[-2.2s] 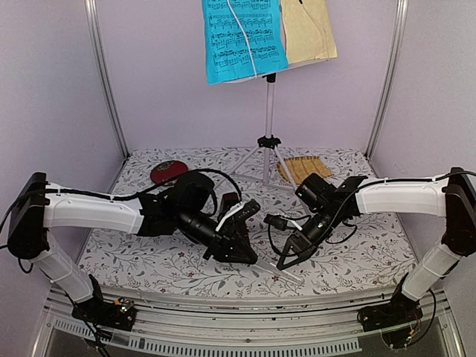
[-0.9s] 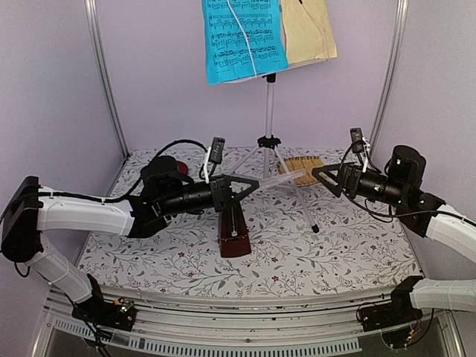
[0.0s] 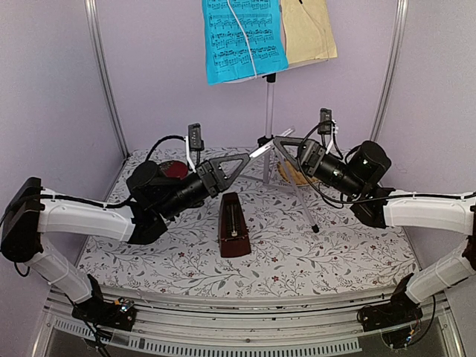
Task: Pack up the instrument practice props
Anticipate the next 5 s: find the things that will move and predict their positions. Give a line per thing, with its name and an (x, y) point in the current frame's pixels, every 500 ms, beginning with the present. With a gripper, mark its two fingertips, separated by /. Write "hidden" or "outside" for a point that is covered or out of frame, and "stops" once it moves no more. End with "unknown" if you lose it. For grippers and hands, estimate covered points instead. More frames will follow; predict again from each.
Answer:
clear plastic metronome cover: (271, 144) (270, 141) (273, 144) (289, 160) (309, 183) (314, 188) (308, 192) (273, 214) (255, 221) (251, 222) (249, 222)
brown wooden metronome: (234, 226) (234, 226) (234, 226) (234, 226) (234, 226) (235, 226) (245, 223) stops
robot's left gripper: (248, 157)/(248, 157) (247, 155)/(247, 155) (247, 157)/(248, 156) (222, 187)/(232, 191) (211, 247)/(228, 247) (221, 244)/(239, 246) (236, 237)/(252, 241) (177, 155)/(194, 155) (135, 152)/(156, 155) (133, 156)/(154, 160) (133, 158)/(155, 162)
robot's right gripper: (275, 139)/(279, 143) (268, 135)/(270, 137) (268, 136)/(269, 137) (301, 152)/(308, 151) (310, 180)/(321, 178) (312, 182)/(323, 180) (310, 184)/(322, 181) (270, 207)/(284, 198) (248, 216)/(264, 205) (246, 218)/(262, 208) (244, 218)/(261, 208)

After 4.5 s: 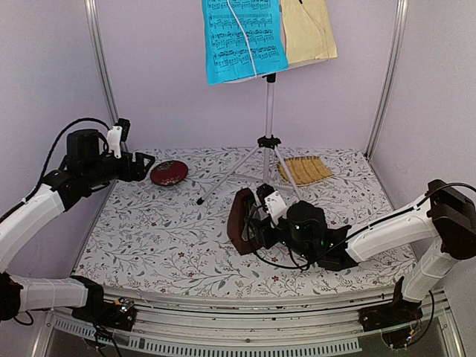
robot's right gripper: (246, 218)/(262, 208) (244, 218)/(261, 208) (242, 218)/(259, 209) (243, 220)/(261, 212) (242, 217)/(261, 209) (239, 218)/(258, 211) (240, 218)/(259, 210) (240, 217)/(258, 210) (238, 216)/(256, 208) (237, 214)/(255, 206) (234, 219)/(256, 208)

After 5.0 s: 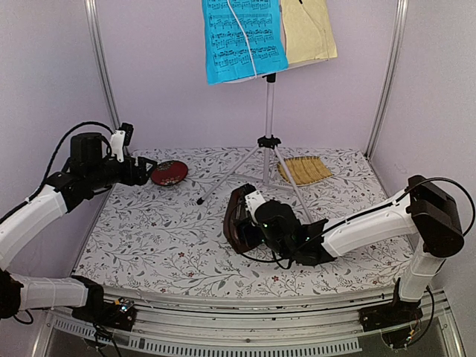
robot's left gripper: (136, 161)/(157, 165) (135, 161)/(157, 165) (140, 153)/(163, 155) (232, 196)/(247, 213) (238, 189)/(254, 210) (240, 190)/(251, 203) (241, 191)/(251, 199) (227, 193)/(253, 202) (211, 200)/(223, 203) (223, 208)/(228, 211) (221, 203)/(228, 205)
robot's right gripper: (233, 220)/(256, 208) (234, 222)/(263, 205) (287, 202)/(315, 189) (323, 176)/(343, 183) (321, 180)/(340, 188) (321, 181)/(339, 190) (324, 177)/(341, 185) (317, 188)/(331, 195) (284, 225)/(292, 227) (272, 220)/(279, 222) (265, 228)/(272, 229)

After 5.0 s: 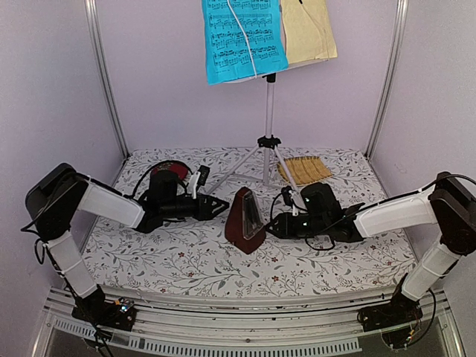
clear plastic metronome cover: (252, 216) (253, 216) (259, 214) (262, 213) stops
robot's left gripper: (221, 203)/(228, 205) (223, 208)/(230, 211) (224, 217)/(233, 221) (227, 227)/(237, 233) (230, 182)/(248, 200) (250, 188)/(263, 205) (252, 191)/(260, 200) (248, 186)/(257, 193) stops
robot's right gripper: (266, 228)/(272, 229) (265, 225)/(271, 226) (263, 218)/(270, 218) (260, 209)/(269, 209) (280, 198)/(298, 198) (285, 206)/(304, 202) (280, 209)/(300, 203) (257, 240)/(279, 236) (239, 247)/(263, 242) (241, 245)/(264, 241) (245, 245)/(260, 242)

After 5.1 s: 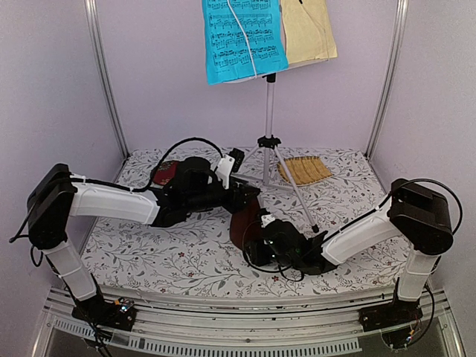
clear plastic metronome cover: (262, 210) (262, 211) (261, 216) (247, 222) (232, 228) (228, 231) (225, 233) (211, 231) (168, 215) (151, 195) (144, 188)
brown wooden metronome: (249, 223) (248, 223) (248, 228) (237, 232) (224, 236) (221, 237) (219, 238) (207, 236) (165, 221) (148, 202) (142, 194)
robot's left gripper: (249, 186)/(259, 192) (249, 186)/(259, 192) (252, 196)/(262, 209) (233, 193)/(251, 213) (202, 186)/(225, 196) (196, 206)/(220, 216) (210, 211)/(229, 221) (209, 212)/(222, 220) (145, 195)/(159, 197) (128, 175)/(140, 176) (122, 162)/(145, 164)
robot's right gripper: (246, 245)/(259, 242) (243, 245)/(263, 240) (273, 224)/(291, 221) (269, 228)/(282, 226) (240, 246)/(252, 242) (238, 245)/(254, 239) (276, 222)/(295, 219) (282, 217)/(302, 215) (302, 208)/(322, 207) (307, 206)/(327, 206) (303, 198)/(326, 198)

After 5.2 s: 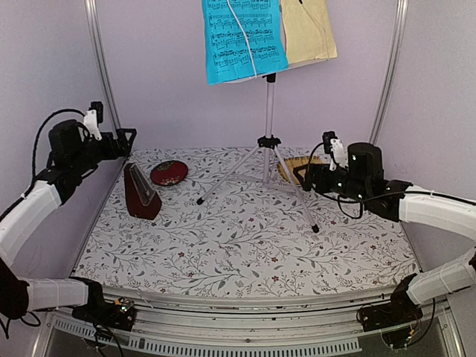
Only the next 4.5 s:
tripod music stand with sheet music: (269, 104) (269, 104) (269, 104) (256, 111) (249, 117) (248, 123) (248, 123) (248, 123) (247, 123) (242, 123)
robot's left gripper: (114, 135)/(136, 132) (124, 135)/(143, 133) (120, 148)/(142, 149) (115, 151)/(138, 153) (113, 153)/(137, 154) (121, 154)/(143, 155) (211, 199)/(231, 203) (251, 200)/(273, 197) (259, 193)/(262, 192) (250, 194)/(253, 194)
robot's right gripper: (295, 170)/(317, 170) (278, 170)/(294, 168) (276, 168)/(283, 165) (269, 175)/(271, 174) (261, 188)/(264, 187) (250, 195)/(266, 194) (303, 168)/(325, 171) (319, 174)/(338, 179) (322, 175)/(340, 181) (325, 173)/(344, 179)

